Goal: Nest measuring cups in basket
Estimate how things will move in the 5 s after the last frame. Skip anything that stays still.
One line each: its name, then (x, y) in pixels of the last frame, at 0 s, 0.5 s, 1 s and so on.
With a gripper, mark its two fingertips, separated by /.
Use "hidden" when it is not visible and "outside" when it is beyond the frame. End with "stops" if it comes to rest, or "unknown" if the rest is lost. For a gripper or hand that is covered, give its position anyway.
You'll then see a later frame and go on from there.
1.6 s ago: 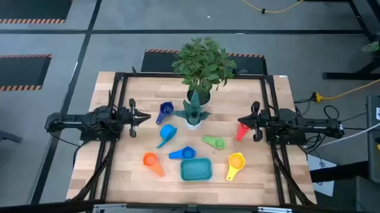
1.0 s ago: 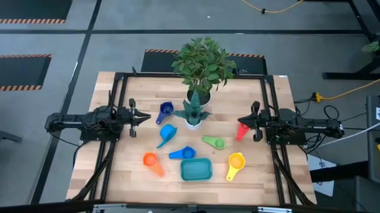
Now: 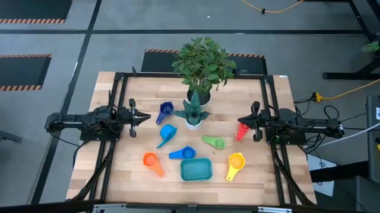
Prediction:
robot's left gripper: (151, 116)/(151, 117) (151, 115)/(151, 116) (149, 107)/(149, 110) (148, 105)/(149, 110) (151, 110)/(151, 115) (162, 121)/(162, 127) (161, 134)/(162, 139) (160, 142)/(162, 147) (160, 143)/(162, 148) stops

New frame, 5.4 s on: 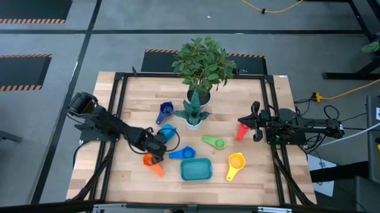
light blue measuring cup: (167, 134) (169, 138) (172, 141) (168, 131) (171, 134) (171, 137) (169, 136) (167, 136) stops
robot's left gripper: (159, 148)/(159, 148) (159, 153)/(159, 153) (163, 157)/(163, 157) (163, 148)/(163, 148) (166, 151)/(166, 151) (166, 152)/(166, 152) (166, 152)/(166, 153) (166, 152)/(167, 153) (164, 154)/(165, 155) (163, 153)/(165, 153) (161, 154)/(163, 154)

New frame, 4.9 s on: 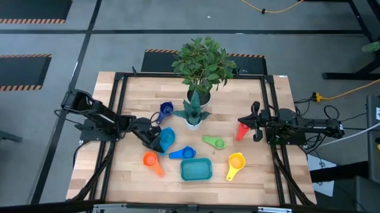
robot's left gripper: (162, 153)/(164, 153) (161, 154)/(162, 154) (160, 152)/(161, 151) (164, 142)/(164, 142) (166, 137)/(166, 139) stops
robot's right gripper: (238, 120)/(238, 119) (238, 120)/(238, 119) (238, 120)/(238, 119) (240, 118)/(240, 116) (248, 118)/(246, 112) (238, 141)/(235, 137) (235, 152)/(233, 147) (234, 157)/(233, 152) (234, 156)/(233, 151) (235, 156)/(234, 152) (234, 154)/(234, 154)

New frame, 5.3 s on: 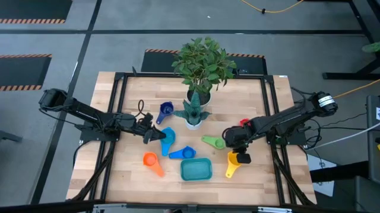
yellow measuring cup: (235, 162) (221, 147) (216, 134) (215, 135) (211, 135) (208, 135) (208, 135) (208, 135) (209, 135) (200, 132) (178, 133)
robot's left gripper: (166, 135)/(166, 137) (169, 129)/(169, 131) (187, 139)/(188, 143) (203, 146)/(204, 150) (203, 146)/(204, 149) (203, 146)/(204, 150) (203, 149)/(203, 149) (203, 149)/(203, 149) (203, 149)/(203, 149) (199, 145)/(199, 145) (169, 148)/(169, 148)
robot's right gripper: (233, 152)/(233, 152) (222, 134)/(222, 133) (220, 122)/(220, 122) (216, 125)/(217, 125) (210, 126)/(210, 126) (209, 124)/(209, 124) (209, 124)/(209, 124) (208, 128)/(208, 123) (212, 131)/(211, 124) (228, 127)/(228, 120) (226, 130)/(226, 123)

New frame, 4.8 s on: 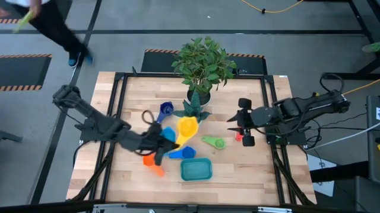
yellow measuring cup: (186, 130) (166, 136) (165, 137) stops
robot's left gripper: (180, 145)/(180, 145) (162, 151)/(162, 151) (162, 150)/(162, 150) (163, 147)/(164, 147) (164, 147)/(165, 147) (164, 149)/(165, 149) (162, 157)/(163, 157) (162, 155)/(163, 155) (162, 150)/(163, 150) (165, 149)/(166, 149) (171, 136)/(171, 137)

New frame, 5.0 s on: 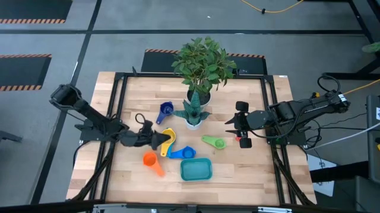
navy measuring cup: (165, 111) (165, 111) (165, 111) (165, 111) (165, 111) (165, 111) (165, 111) (166, 111) (164, 113) (160, 116) (161, 131)
robot's left gripper: (171, 136)/(171, 137) (180, 115)/(182, 118) (169, 102)/(172, 105) (168, 100)/(170, 103) (163, 97)/(165, 100) (163, 98)/(165, 101) (164, 101)/(166, 104) (165, 105)/(166, 107) (165, 106)/(165, 106) (157, 109)/(157, 109) (158, 128)/(159, 128)

